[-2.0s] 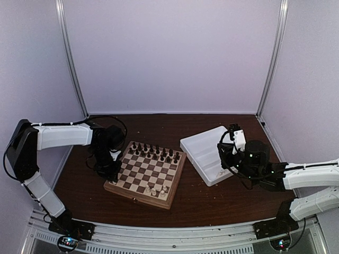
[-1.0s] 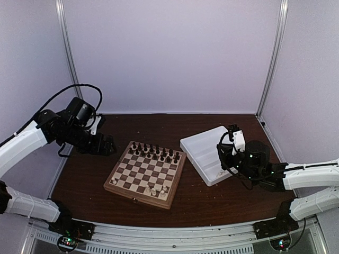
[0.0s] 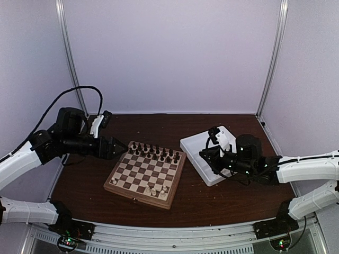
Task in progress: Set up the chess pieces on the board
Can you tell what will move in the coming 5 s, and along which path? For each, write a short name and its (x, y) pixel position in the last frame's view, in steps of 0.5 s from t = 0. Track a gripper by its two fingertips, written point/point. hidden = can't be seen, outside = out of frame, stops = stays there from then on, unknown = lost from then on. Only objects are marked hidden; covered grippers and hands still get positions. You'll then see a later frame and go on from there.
left gripper: (128, 150)/(128, 148) (145, 153)/(145, 151) (157, 157)/(156, 154) (161, 160)/(161, 158) (162, 162)/(161, 160) (162, 163)/(161, 161) (161, 164)/(160, 162) (161, 165)/(160, 163) (159, 165)/(158, 162) stops
right gripper: (200, 155)/(200, 152) (197, 155)/(197, 153) (199, 158)/(199, 156) (199, 172)/(199, 170) (204, 176)/(204, 173) (214, 177)/(212, 174) (216, 175)/(212, 171) (219, 170)/(214, 167) (213, 175)/(208, 173) stops

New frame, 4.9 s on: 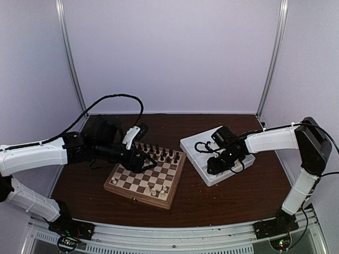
white pawn: hidden hidden hidden hidden hidden hidden (210, 147) (203, 129) (201, 120) (199, 119) (197, 120)
left gripper: (157, 165)/(157, 163) (156, 166)/(156, 164) (156, 166)/(156, 164) (157, 167)/(157, 164) (157, 167)/(157, 165) (157, 167)/(157, 165) (161, 162)/(161, 160) (188, 145)/(186, 143) (201, 131)/(193, 128) (201, 125)/(195, 122) (197, 122)/(195, 120)
right gripper: (212, 174)/(208, 173) (211, 172)/(206, 170) (212, 172)/(207, 171) (215, 174)/(211, 172) (213, 174)/(209, 173) (214, 174)/(210, 172) (210, 150)/(207, 147) (204, 127)/(202, 124) (202, 118)/(200, 114) (201, 117)/(200, 113) (199, 118)/(197, 114)

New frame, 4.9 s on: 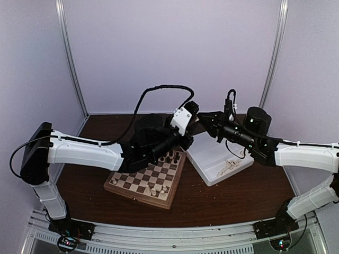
white pawn: (197, 120) (195, 120) (174, 130) (146, 151) (151, 167) (156, 174) (158, 180) (157, 185) stops
left gripper: (198, 122)/(195, 120) (194, 123)/(192, 121) (173, 132)/(172, 129) (145, 152)/(147, 150) (150, 167)/(153, 166) (155, 174)/(158, 172) (157, 180)/(160, 178) (156, 183)/(159, 182) (156, 185)/(159, 185) stops
right gripper: (199, 118)/(197, 114) (201, 122)/(199, 113) (211, 126)/(208, 119) (221, 133)/(217, 127) (233, 137)/(227, 129) (236, 142)/(231, 133) (236, 144)/(232, 135) stops

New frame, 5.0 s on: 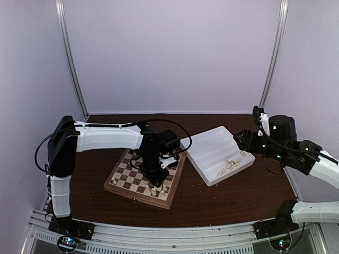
white knight: (229, 165) (229, 165) (229, 165) (229, 165) (229, 165) (229, 165) (228, 165) (227, 164) (224, 161) (219, 151) (215, 143)
tall white chess piece: (224, 170) (224, 170) (224, 170) (224, 170) (224, 170) (224, 170) (224, 169) (224, 167) (224, 161) (220, 151) (216, 143)
left gripper: (156, 187)/(159, 186) (156, 187)/(159, 186) (152, 175)/(157, 172) (147, 163)/(154, 158) (145, 153)/(149, 149) (146, 149)/(150, 145) (145, 149)/(148, 145) (142, 150)/(146, 146) (144, 151)/(148, 148) (163, 152)/(166, 147) (181, 152)/(182, 143)
right gripper: (238, 144)/(234, 135) (238, 144)/(233, 135) (236, 145)/(232, 138) (235, 146)/(231, 141) (235, 157)/(231, 154) (231, 162)/(227, 160) (229, 162)/(225, 160) (228, 161)/(225, 158) (226, 155)/(222, 151) (221, 145)/(218, 141) (217, 136)/(215, 133)

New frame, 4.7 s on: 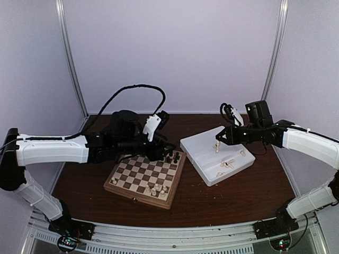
white knight: (216, 146) (213, 140) (210, 137) (208, 137) (208, 138) (187, 145) (166, 152) (156, 156) (154, 157) (153, 157) (153, 160)
tall white chess piece: (218, 147) (215, 140) (212, 136) (210, 135) (210, 137) (213, 149) (217, 161) (218, 167) (216, 169) stops
left gripper: (172, 152)/(176, 146) (189, 152)/(187, 141) (202, 147)/(196, 133) (211, 145)/(207, 132) (207, 143)/(206, 137) (187, 151)/(185, 145) (167, 159)/(164, 152) (157, 163)/(154, 156) (155, 164)/(152, 157) (154, 165)/(151, 159) (154, 167)/(150, 161)
right gripper: (218, 140)/(216, 137) (216, 132)/(214, 129) (214, 127)/(213, 125) (213, 127)/(212, 125) (213, 129)/(212, 126) (216, 141)/(214, 139) (219, 154)/(216, 151) (220, 160)/(217, 157) (222, 159)/(219, 156) (220, 158)/(217, 154) (201, 153)/(200, 150)

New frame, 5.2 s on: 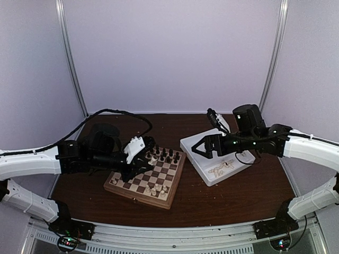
white knight: (153, 161) (153, 161) (156, 163) hidden hidden hidden hidden (159, 163) (164, 160) (166, 151) (165, 146)
left gripper: (154, 168)/(150, 162) (154, 168)/(150, 163) (155, 170)/(152, 165) (157, 171)/(153, 165) (157, 171)/(154, 166) (157, 172)/(153, 165) (155, 173)/(151, 162) (153, 173)/(148, 159) (152, 164)/(140, 154) (142, 145)/(141, 140) (144, 133)/(144, 130)
right gripper: (192, 150)/(192, 148) (183, 153)/(183, 151) (174, 157)/(174, 154) (161, 163)/(161, 160) (154, 166)/(154, 163) (155, 165)/(155, 162) (158, 163)/(158, 160) (161, 161)/(160, 158) (167, 159)/(167, 156) (170, 150)/(170, 147) (170, 146)/(170, 143)

